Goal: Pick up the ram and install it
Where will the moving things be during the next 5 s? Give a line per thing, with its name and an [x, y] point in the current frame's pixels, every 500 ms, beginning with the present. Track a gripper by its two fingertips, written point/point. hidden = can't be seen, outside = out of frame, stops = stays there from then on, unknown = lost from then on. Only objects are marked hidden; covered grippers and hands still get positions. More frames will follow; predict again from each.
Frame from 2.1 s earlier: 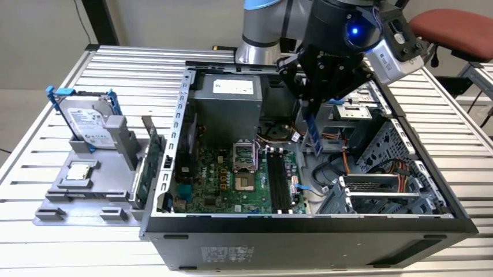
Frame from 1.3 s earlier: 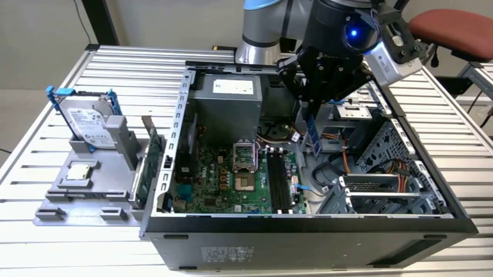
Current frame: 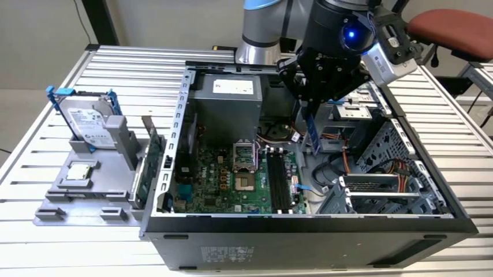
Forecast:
blue RAM stick: [311, 123] [311, 123] [311, 124] [311, 126] [310, 129] [308, 133] [307, 137] [306, 140] [304, 144] [303, 147] [302, 150]
gripper: [307, 116]/[307, 116] [307, 116]/[307, 116] [307, 117]/[307, 117] [307, 119]/[307, 119] [306, 122]/[306, 122] [305, 126]/[305, 126] [304, 129]/[304, 129] [303, 133]/[303, 133] [302, 136]/[302, 136] [301, 139]/[301, 139] [300, 142]/[300, 142]

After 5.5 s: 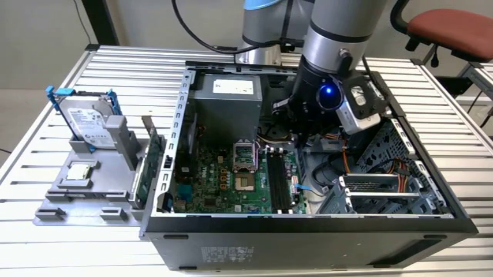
blue RAM stick: [300, 153] [300, 155] [299, 157] [298, 159] [297, 161] [296, 163] [295, 165] [293, 166] [293, 168] stops
gripper: [298, 145]/[298, 145] [297, 148]/[297, 148] [297, 148]/[297, 148] [296, 151]/[296, 151] [295, 154]/[295, 154] [294, 156]/[294, 156] [293, 158]/[293, 158] [291, 159]/[291, 159] [290, 162]/[290, 162] stops

